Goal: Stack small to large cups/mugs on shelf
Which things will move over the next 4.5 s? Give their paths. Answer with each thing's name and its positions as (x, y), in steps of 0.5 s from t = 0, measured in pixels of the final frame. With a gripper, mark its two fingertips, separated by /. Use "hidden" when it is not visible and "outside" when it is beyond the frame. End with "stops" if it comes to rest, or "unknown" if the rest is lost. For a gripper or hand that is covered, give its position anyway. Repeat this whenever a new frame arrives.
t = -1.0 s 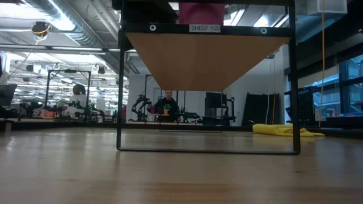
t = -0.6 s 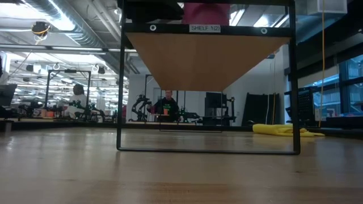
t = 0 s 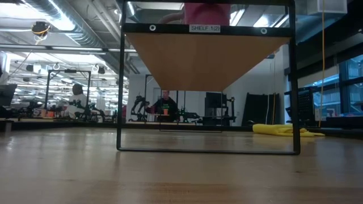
robot's left gripper: outside outside outside outside (89, 34)/(89, 34) (80, 44)/(80, 44) stops
robot's right gripper: outside outside outside outside (299, 26)/(290, 31) (311, 74)/(300, 75) stops

